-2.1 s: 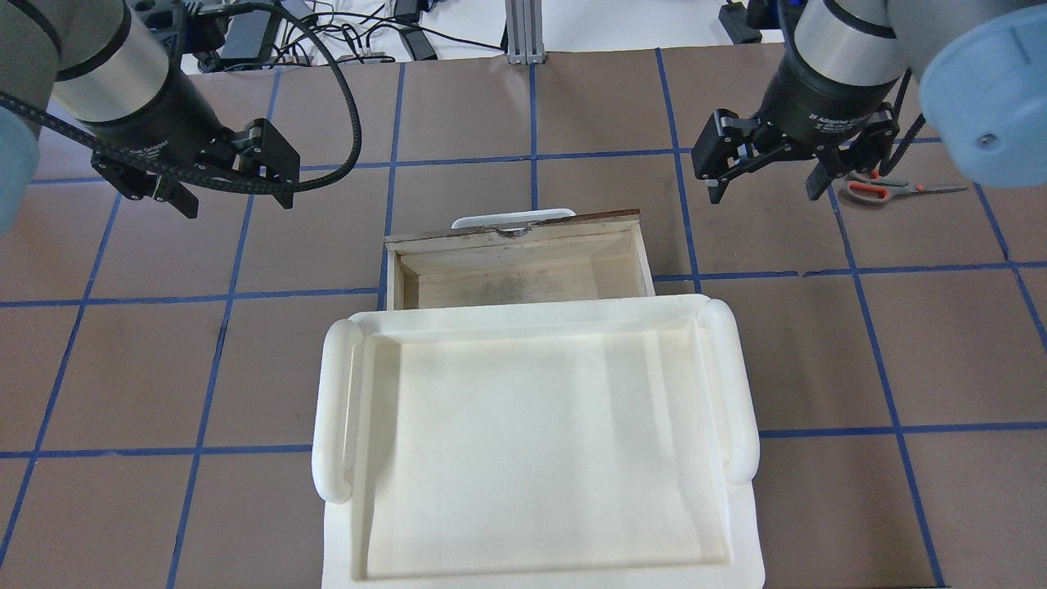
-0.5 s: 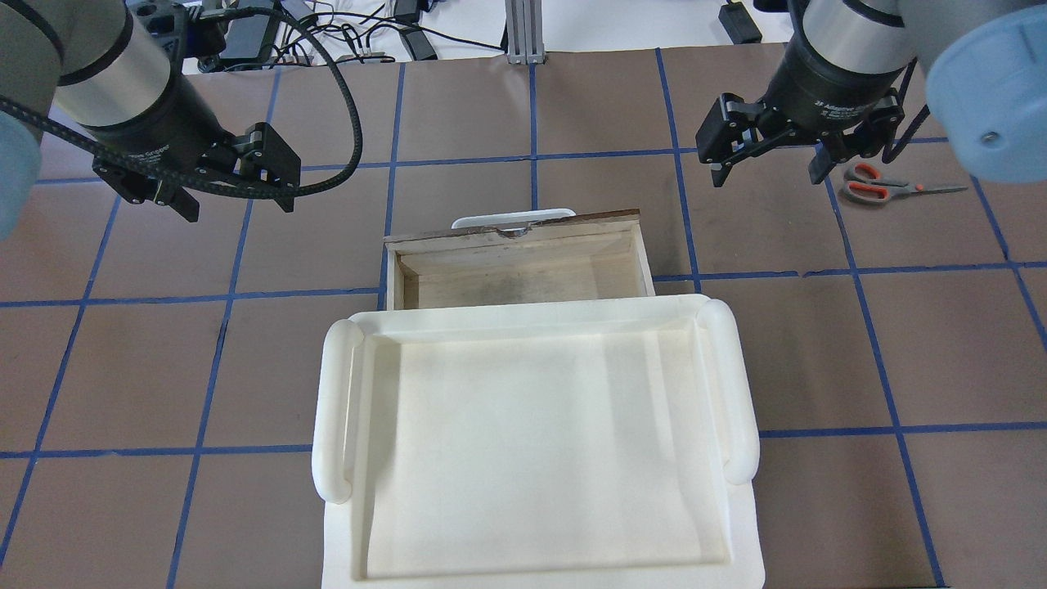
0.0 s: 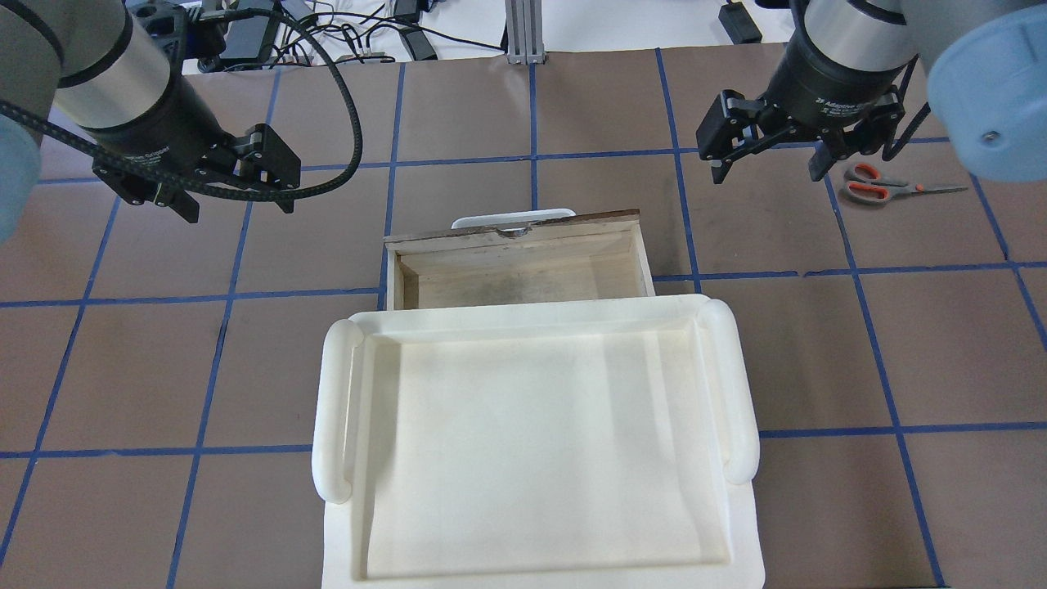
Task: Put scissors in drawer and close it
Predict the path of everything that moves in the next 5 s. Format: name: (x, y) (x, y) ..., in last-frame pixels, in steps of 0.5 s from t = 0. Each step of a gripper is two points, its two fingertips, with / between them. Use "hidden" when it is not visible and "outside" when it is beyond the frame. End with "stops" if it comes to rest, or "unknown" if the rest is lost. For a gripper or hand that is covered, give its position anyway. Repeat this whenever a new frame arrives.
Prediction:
right gripper: (717, 183)/(815, 182) (717, 183)/(814, 181) (722, 183)/(815, 180) (773, 181)/(838, 178) (824, 180)/(862, 175) (874, 179)/(886, 174) (906, 190)/(924, 179) (927, 193)/(947, 180) (927, 200)/(941, 180) (923, 201)/(933, 178) (918, 201)/(927, 178)

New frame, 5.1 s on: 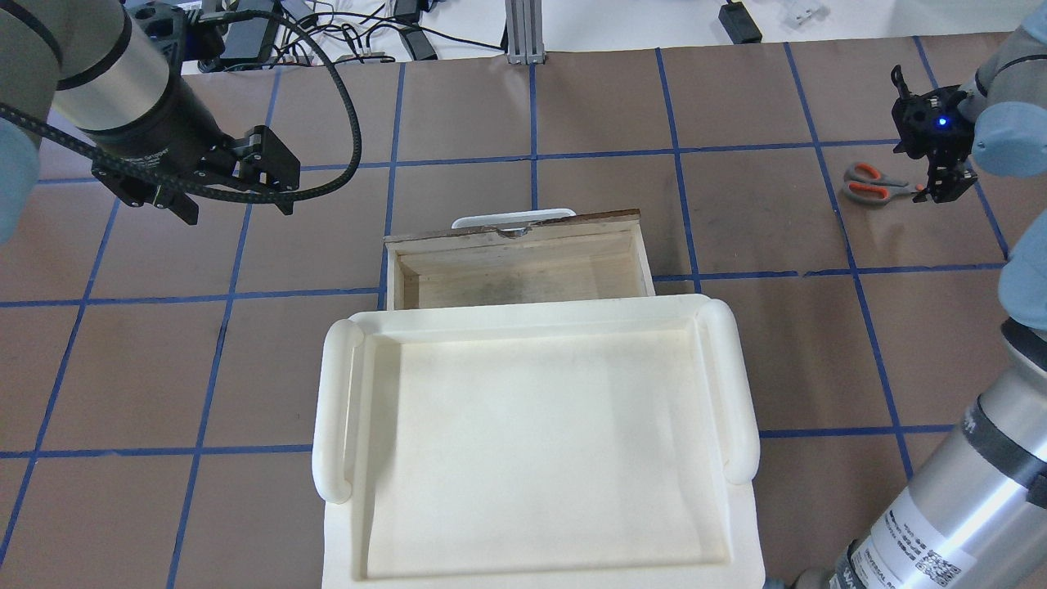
orange and gray scissors: (898, 187) (898, 187) (898, 187) (900, 183) (903, 176) (896, 153) (887, 129) (814, 125) (717, 146) (620, 188) (564, 232)
right gripper: (918, 201)/(926, 178) (912, 204)/(918, 178) (909, 203)/(914, 179) (908, 195)/(912, 177) (908, 183)/(911, 171) (901, 161)/(904, 150) (893, 138)/(897, 127) (822, 136)/(825, 124) (727, 159)/(727, 142) (631, 199)/(630, 183) (574, 244)/(573, 227)

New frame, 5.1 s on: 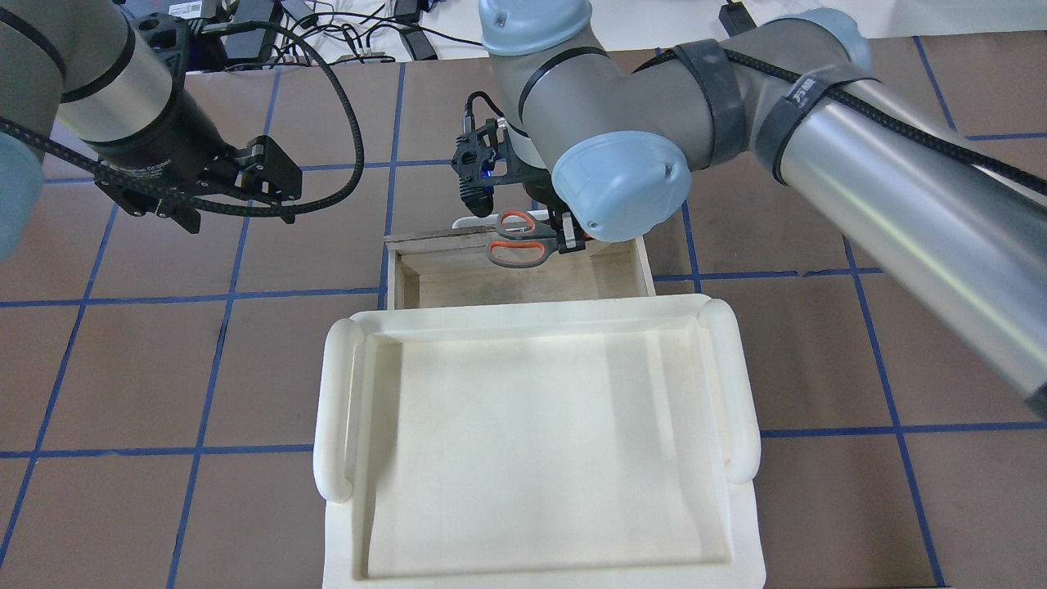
orange and gray scissors: (556, 239) (542, 260) (528, 281) (527, 290) (530, 298) stops
left gripper: (195, 232)/(291, 223) (195, 232)/(291, 223) (195, 232)/(291, 223) (195, 232)/(291, 223) (195, 233)/(291, 223) (197, 232)/(292, 223) (227, 202)/(318, 196) (263, 167)/(349, 163) (338, 159)/(420, 155) (393, 173)/(468, 166) (428, 192)/(498, 183)
right gripper: (566, 250)/(564, 234) (549, 272)/(547, 256) (532, 294)/(530, 277) (525, 302)/(524, 282) (550, 271)/(551, 247) (614, 193)/(627, 186) (654, 168)/(701, 168) (686, 160)/(773, 155) (696, 157)/(790, 153) (705, 155)/(801, 152) (713, 164)/(811, 160)

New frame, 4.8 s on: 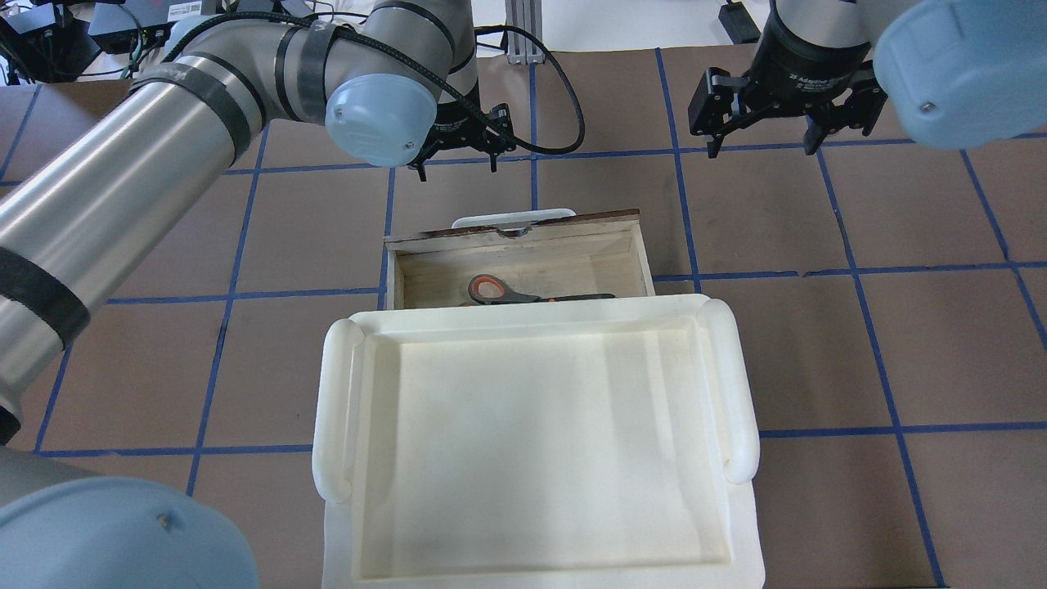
wooden drawer with white handle: (519, 275) (519, 275) (519, 275) (519, 275) (520, 283) (520, 295) (522, 312) (523, 328) (525, 346) (526, 361) hidden
left gripper: (424, 180)/(494, 172) (436, 210)/(504, 200) (441, 228)/(507, 215) (439, 234)/(506, 219) (437, 241)/(505, 226) (431, 251)/(502, 236) (424, 266)/(496, 251) (418, 280)/(491, 266) (412, 295)/(487, 284) (409, 307)/(486, 298) (406, 314)/(485, 306)

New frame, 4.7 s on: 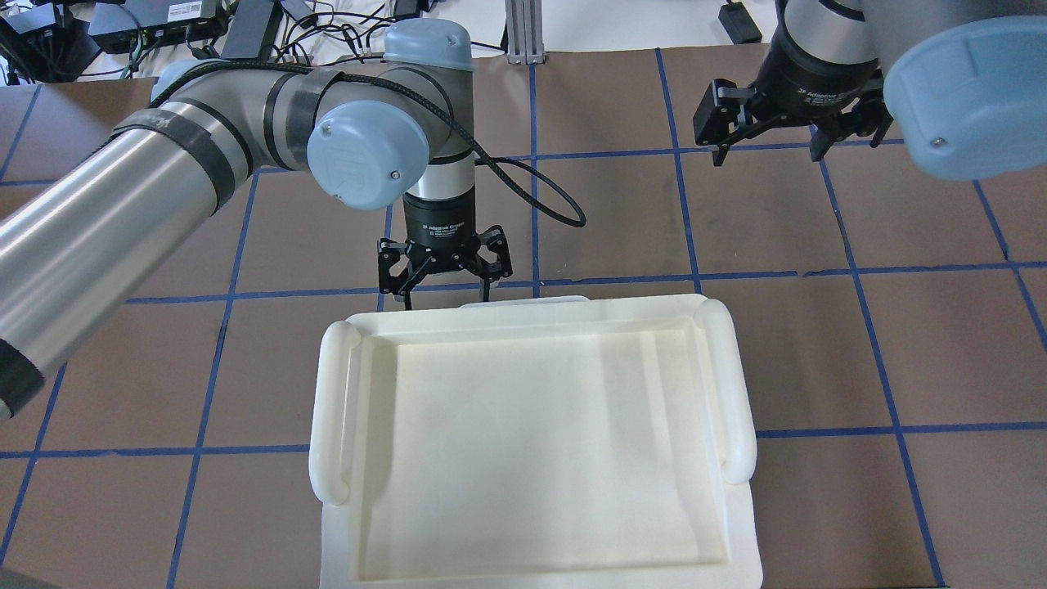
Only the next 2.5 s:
left gripper: (407, 311)/(486, 303) (405, 316)/(485, 307) (402, 321)/(485, 312) (374, 291)/(459, 282) (323, 228)/(411, 222) (275, 170)/(366, 165)

